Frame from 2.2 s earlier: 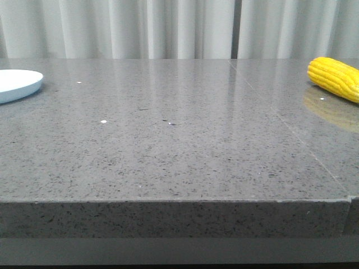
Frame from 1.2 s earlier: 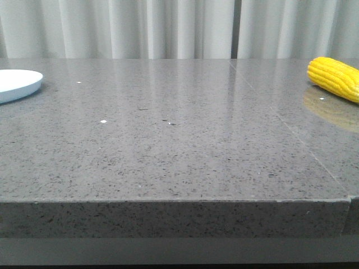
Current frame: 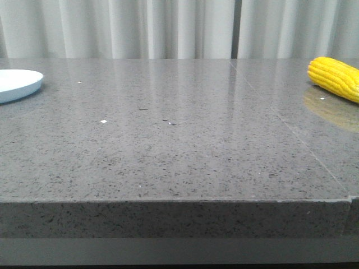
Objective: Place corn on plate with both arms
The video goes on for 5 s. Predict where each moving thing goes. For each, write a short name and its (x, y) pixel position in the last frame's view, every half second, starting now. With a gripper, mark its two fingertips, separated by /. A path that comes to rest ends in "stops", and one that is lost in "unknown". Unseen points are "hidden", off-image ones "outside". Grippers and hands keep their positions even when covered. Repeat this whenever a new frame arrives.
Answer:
light blue plate: (11, 86) (11, 86) (11, 86) (11, 86) (11, 86) (11, 86) (11, 86) (11, 86) (20, 75) (38, 57) (106, 50)
robot's left gripper: outside outside outside outside outside outside outside outside outside outside (63, 13)/(64, 13)

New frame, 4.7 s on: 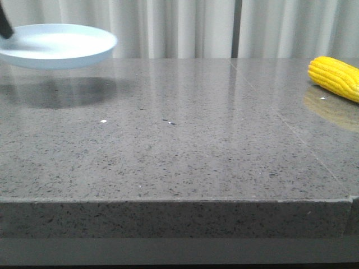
light blue plate: (57, 47) (149, 53) (185, 90) (181, 109) stops
robot's left gripper: outside/(0, 11) (103, 14)/(104, 14) (141, 48)/(141, 47) (131, 54)/(144, 51) (112, 15)/(130, 18) outside outside outside outside stops
robot's right gripper: outside outside outside outside outside outside outside outside outside outside (354, 36)/outside

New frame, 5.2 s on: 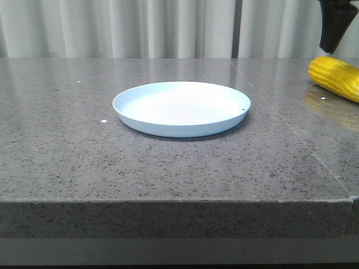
yellow corn cob: (338, 79) (338, 79) (329, 73) (280, 42) (210, 46) (185, 78) (177, 91) stops
robot's right gripper: (334, 48)/outside (324, 84)/outside (330, 86)/(353, 85) (278, 40)/(299, 44) (193, 51)/(215, 60) (165, 78)/(196, 90) (174, 52)/(206, 62) outside outside outside outside

